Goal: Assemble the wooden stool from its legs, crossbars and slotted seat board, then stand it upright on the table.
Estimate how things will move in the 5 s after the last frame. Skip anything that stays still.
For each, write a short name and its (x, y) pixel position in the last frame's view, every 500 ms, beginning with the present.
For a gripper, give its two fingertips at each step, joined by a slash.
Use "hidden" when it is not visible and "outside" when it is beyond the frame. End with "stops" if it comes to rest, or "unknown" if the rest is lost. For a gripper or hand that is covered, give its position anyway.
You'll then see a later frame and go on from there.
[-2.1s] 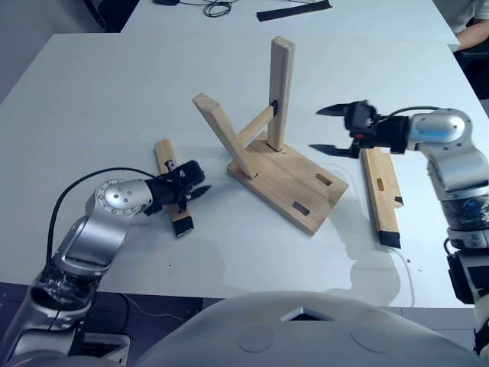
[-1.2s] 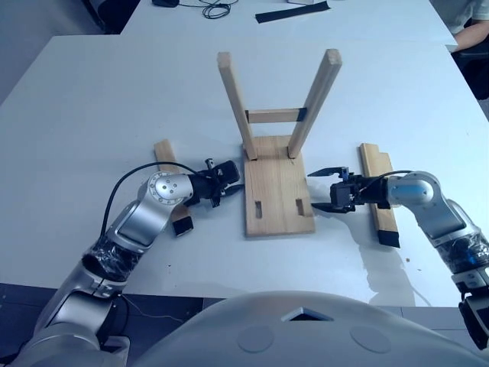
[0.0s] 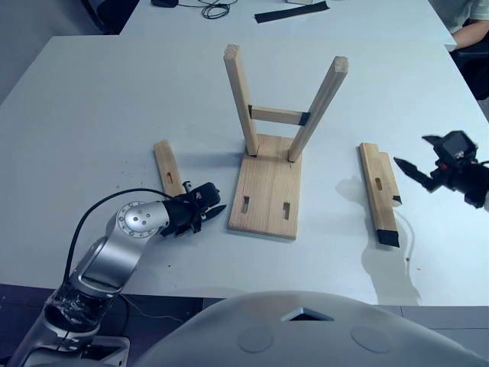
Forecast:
short wooden crossbar: (390, 179) (390, 179) (389, 179) (389, 179) (392, 137) (398, 68) (325, 118) (304, 136) (296, 147) (260, 138) (202, 118)
left gripper: (219, 194)/(227, 205) (219, 194)/(227, 204) (220, 193)/(228, 203) (221, 192)/(228, 201) (224, 165)/(233, 177) (230, 121)/(240, 138) (290, 101)/(299, 126) (309, 112)/(319, 140) (317, 119)/(324, 142) (280, 112)/(286, 129) (218, 97)/(226, 112)
right gripper: (422, 137)/(393, 158) (405, 175)/(400, 176) (390, 184)/(384, 185) (393, 185)/(382, 188) (403, 147)/(389, 153) (411, 84)/(398, 94) (342, 126)/(337, 145) (323, 140)/(319, 163) (316, 150)/(312, 173) (318, 158)/(315, 181) (327, 167)/(320, 189)

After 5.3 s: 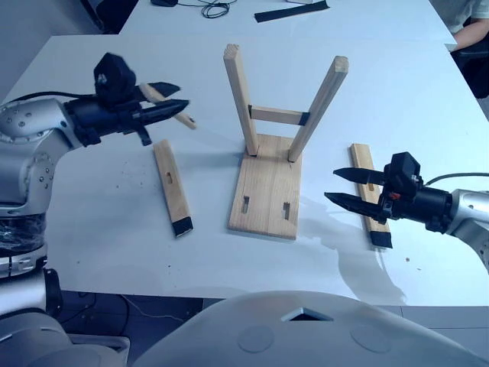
slotted wooden leg: (173, 187) (173, 187) (173, 187) (172, 190) (171, 193) (170, 196) (176, 200) (181, 202) stops
short wooden crossbar: (167, 106) (148, 144) (152, 166) (151, 169) (151, 172) (150, 175) (157, 176) (162, 176) (162, 176) (163, 180) (163, 182)
left gripper: (181, 89)/(189, 102) (165, 134)/(168, 148) (169, 154)/(171, 169) (168, 158)/(170, 173) (168, 162)/(170, 176) (167, 165)/(169, 180) (175, 166)/(176, 180) (183, 163)/(186, 182) (186, 150)/(194, 179) (183, 114)/(191, 142) (180, 84)/(186, 107)
right gripper: (332, 172)/(324, 193) (336, 177)/(323, 195) (336, 180)/(324, 199) (335, 182)/(323, 201) (334, 185)/(321, 204) (332, 187)/(320, 206) (331, 187)/(320, 207) (330, 186)/(320, 206) (331, 185)/(321, 205) stops

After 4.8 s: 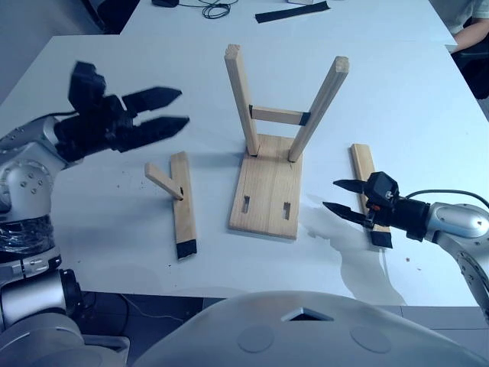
left gripper: (182, 93)/(189, 119) (185, 101)/(190, 124) (182, 118)/(189, 140) (191, 130)/(198, 153) (195, 124)/(201, 148) (209, 144)/(216, 171) (228, 213)/(235, 243) (201, 239)/(207, 266) (173, 207)/(186, 230) (165, 213)/(186, 222) (167, 209)/(185, 215)
right gripper: (332, 183)/(322, 202) (332, 183)/(321, 203) (332, 182)/(322, 202) (331, 183)/(322, 203) (331, 182)/(322, 203) (331, 182)/(322, 202) (331, 184)/(320, 203) (330, 184)/(319, 203) (338, 190)/(325, 208) stops

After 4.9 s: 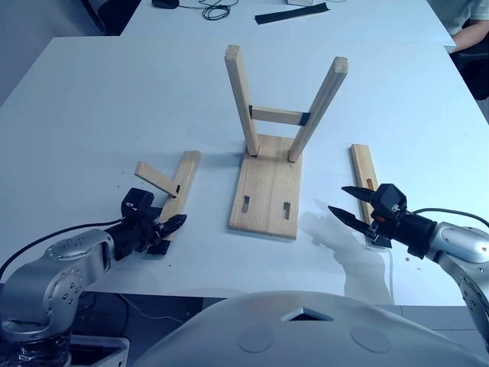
slotted wooden leg: (175, 203) (175, 199) (173, 161) (160, 52) (233, 76) (306, 100) (347, 117) (342, 123) (341, 125) (343, 124) (340, 118)
short wooden crossbar: (157, 179) (157, 175) (147, 132) (90, 10) (149, 39) (208, 68) (243, 92) (241, 111) (241, 120) (241, 122) (247, 120)
left gripper: (167, 210)/(186, 216) (167, 205)/(183, 211) (162, 168)/(179, 173) (144, 67)/(165, 70) (194, 99)/(213, 112) (245, 130)/(261, 153) (276, 150)/(290, 180) (279, 156)/(290, 184) (282, 158)/(291, 186) (284, 158)/(293, 187) (276, 160)/(286, 189)
right gripper: (341, 188)/(328, 206) (340, 189)/(327, 207) (339, 182)/(327, 201) (340, 162)/(329, 184) (340, 141)/(331, 171) (339, 120)/(333, 158) (333, 108)/(332, 151) (317, 109)/(327, 154) (305, 117)/(317, 158) (301, 129)/(308, 161) (301, 124)/(305, 151)

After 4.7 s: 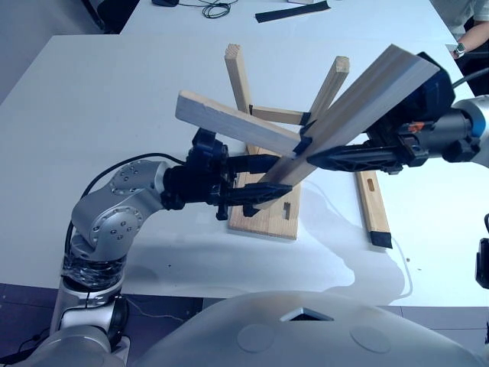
wooden stool seat with two legs: (277, 150) (277, 150) (277, 150) (277, 150) (277, 150) (279, 153) (276, 154) (268, 152) (279, 138) (282, 134) (283, 132)
slotted wooden leg: (343, 125) (338, 113) (336, 146) (331, 171) (325, 181) (328, 189) (324, 193) (320, 190) (324, 169) (326, 165) (327, 167)
short wooden crossbar: (241, 125) (251, 117) (265, 149) (270, 171) (266, 180) (268, 188) (266, 195) (263, 194) (272, 172) (275, 168) (275, 169)
left gripper: (284, 159)/(293, 187) (270, 161)/(280, 190) (245, 169)/(255, 197) (230, 174)/(240, 202) (230, 174)/(239, 203) (229, 173)/(238, 203) (229, 175)/(237, 204) (227, 179)/(235, 207) (224, 179)/(233, 207) (216, 181)/(227, 207) (207, 183)/(220, 209)
right gripper: (300, 131)/(306, 160) (301, 119)/(303, 144) (309, 147)/(308, 172) (311, 167)/(308, 192) (306, 175)/(303, 200) (307, 183)/(304, 209) (303, 188)/(301, 213) (299, 184)/(299, 208) (306, 166)/(306, 187) (338, 169)/(327, 186) (376, 180)/(351, 191)

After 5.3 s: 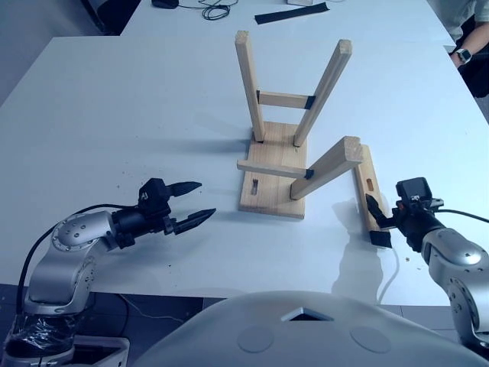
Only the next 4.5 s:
slotted wooden leg: (371, 195) (371, 195) (372, 190) (376, 140) (375, 41) (280, 77) (237, 87) (229, 93) (234, 114) (198, 58)
left gripper: (202, 184)/(216, 209) (201, 182)/(215, 207) (172, 144)/(192, 165) (166, 69)/(191, 87) (248, 14)/(262, 41) (271, 63)/(291, 110) (291, 74)/(293, 124) (290, 97)/(290, 132) (287, 116)/(287, 154) (171, 45)/(185, 58)
right gripper: (399, 186)/(366, 194) (384, 205)/(354, 210) (384, 202)/(360, 204) (389, 144)/(364, 152) (393, 32)/(362, 58) (333, 108)/(319, 150) (314, 123)/(300, 165) (309, 133)/(296, 177) (306, 145)/(295, 187) (355, 85)/(360, 126)

